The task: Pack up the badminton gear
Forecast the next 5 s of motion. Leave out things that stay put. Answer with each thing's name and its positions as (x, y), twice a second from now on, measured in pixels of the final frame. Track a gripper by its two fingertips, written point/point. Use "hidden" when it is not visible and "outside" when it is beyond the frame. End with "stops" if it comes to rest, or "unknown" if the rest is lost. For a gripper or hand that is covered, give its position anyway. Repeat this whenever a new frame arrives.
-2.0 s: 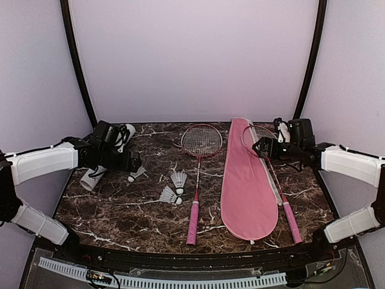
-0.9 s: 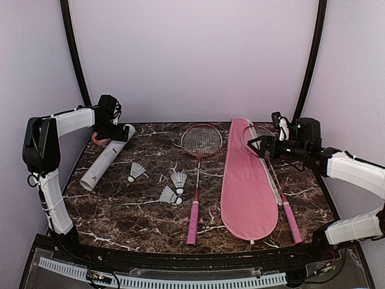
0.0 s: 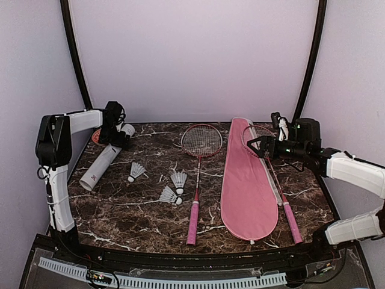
white shuttlecock tube: (108, 157) (109, 157) (112, 157) (114, 157) (117, 157) (120, 124) (152, 123) (190, 134) (202, 137) stops
clear plastic tube lid: (130, 128) (132, 127) (136, 127) (138, 127) (138, 125) (135, 74) (156, 57) (186, 58) (190, 62) (186, 64) (180, 63)
robot's left gripper: (109, 144)/(126, 148) (112, 143)/(128, 147) (117, 143)/(131, 146) (119, 144)/(133, 147) (122, 148)/(134, 150) (122, 111)/(134, 110) (154, 98)/(162, 98) (198, 109)/(204, 114) (209, 113)/(216, 118) (207, 114)/(214, 122) (210, 115)/(212, 124)
robot's right gripper: (248, 144)/(262, 144) (247, 143)/(262, 144) (247, 143)/(261, 145) (254, 137)/(271, 138) (254, 137)/(269, 138) (251, 128)/(264, 129) (238, 115)/(244, 113) (209, 142)/(216, 131) (199, 159)/(204, 144) (200, 169)/(203, 149) (201, 175)/(202, 151)

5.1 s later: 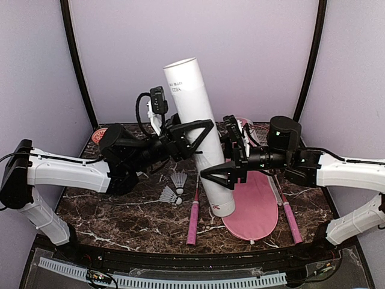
white shuttlecock tube: (202, 138) (208, 147) (209, 149) (224, 159) (227, 177) (227, 187) (227, 189) (223, 186) (232, 185) (226, 178) (229, 180)
clear plastic tube lid: (180, 63) (192, 72) (188, 78) (188, 103) (174, 141) (168, 160) (168, 163) (159, 152) (125, 130) (108, 173) (113, 177)
robot's left gripper: (210, 114)/(212, 123) (220, 125)/(219, 135) (212, 125)/(215, 140) (154, 127)/(160, 149) (154, 148)/(156, 163) (167, 168)/(167, 172) (166, 171)/(166, 172) (155, 160)/(155, 160) (127, 129)/(127, 129) (115, 170)/(115, 170) (113, 173)/(122, 174)
robot's right gripper: (201, 175)/(202, 151) (201, 178)/(198, 159) (204, 179)/(201, 163) (221, 184)/(224, 169) (229, 204)/(231, 186) (229, 210)/(231, 191) (230, 211)/(232, 192) (226, 207)/(230, 189) (233, 203)/(239, 186) (228, 200)/(233, 181) (232, 201)/(237, 182)

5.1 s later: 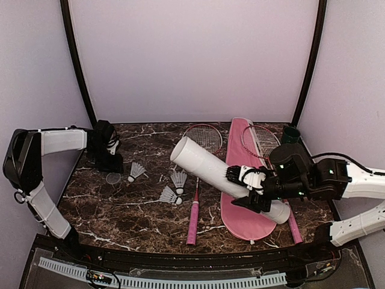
white shuttlecock: (179, 181) (179, 181) (179, 181) (178, 181) (175, 171) (168, 120) (179, 129) (186, 140) (187, 148) (185, 147) hidden
robot's left gripper: (113, 171)/(123, 172) (151, 149)/(158, 152) (174, 164)/(179, 168) (178, 176)/(180, 178) (179, 166)/(179, 166) (156, 110)/(156, 110) (169, 128)/(169, 128) (183, 147)/(183, 147) (180, 140)/(178, 158) (181, 154)/(176, 176) (201, 170)/(196, 193)
robot's right gripper: (232, 201)/(237, 182) (235, 202)/(239, 182) (236, 201)/(241, 182) (237, 202)/(242, 183) (239, 204)/(244, 185) (237, 198)/(244, 179) (234, 198)/(240, 180) (233, 197)/(239, 179) (233, 201)/(237, 182) (233, 200)/(238, 181) (234, 204)/(239, 186)

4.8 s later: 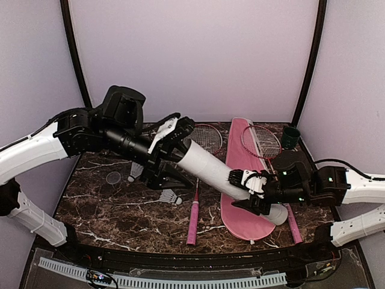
white shuttlecock: (170, 196) (170, 196) (170, 196) (170, 196) (170, 196) (167, 188) (155, 127) (173, 141) (184, 150) (184, 150) hidden
robot's left gripper: (196, 163)/(192, 186) (185, 156)/(182, 177) (144, 153)/(149, 159) (147, 184)/(154, 184) (161, 191)/(166, 191) (170, 190)/(170, 190) (148, 122)/(148, 122) (164, 140)/(164, 140) (184, 154)/(184, 155) (174, 142)/(176, 156) (183, 154)/(182, 172)

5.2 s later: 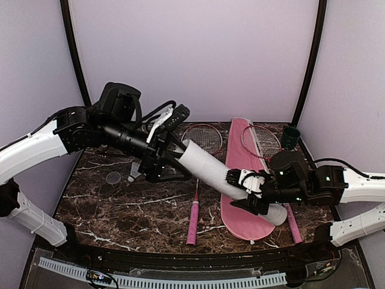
white shuttlecock tube: (230, 182) (232, 185) (229, 181) (229, 180) (229, 179) (229, 178) (229, 178) (229, 178) (229, 178) (229, 174) (223, 173)
white shuttlecock: (137, 172) (137, 172) (137, 172) (137, 172) (137, 172) (137, 172) (133, 174) (128, 178) (133, 163) (137, 121) (169, 115)
robot's left gripper: (191, 157)/(190, 178) (200, 168)/(198, 189) (155, 127)/(155, 142) (136, 142)/(151, 146) (145, 157)/(155, 166) (143, 164)/(150, 174) (139, 167)/(143, 174) (136, 171)/(139, 176) (143, 159)/(143, 159) (143, 108)/(143, 109) (166, 105)/(166, 105)
robot's right gripper: (231, 202)/(236, 184) (234, 206)/(239, 188) (231, 201)/(236, 183) (231, 201)/(236, 183) (231, 200)/(237, 182) (232, 199)/(237, 181) (232, 199)/(237, 181) (232, 199)/(238, 181) (232, 199)/(238, 181) (229, 195)/(237, 177) (221, 194)/(229, 177)

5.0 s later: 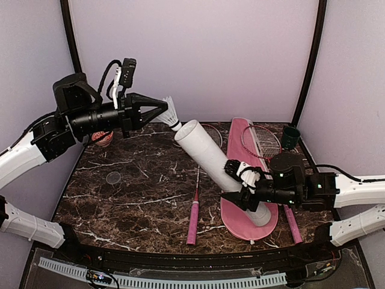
white shuttlecock tube: (223, 173) (221, 172) (220, 171) (220, 169) (218, 172) (217, 177) (218, 181) (219, 177) (217, 181) stops
white shuttlecock: (170, 115) (174, 113) (178, 111) (189, 121) (186, 128) hidden hidden hidden hidden hidden hidden
robot's left gripper: (166, 105)/(166, 105) (166, 93)/(166, 93) (173, 98)/(173, 98) (186, 111)/(186, 122) (172, 110)/(170, 131) (187, 145)/(184, 166) (197, 159)/(193, 179) (144, 106)/(149, 121) (133, 157)/(145, 158) (110, 175)/(125, 173) (115, 179)/(124, 179)
robot's right gripper: (221, 194)/(229, 177) (219, 194)/(227, 177) (218, 193)/(226, 176) (216, 190)/(224, 173) (216, 193)/(224, 176) (216, 199)/(223, 183) (217, 203)/(224, 186) (217, 199)/(224, 182) (217, 203)/(223, 187) (213, 206)/(219, 190) (214, 204)/(220, 187)

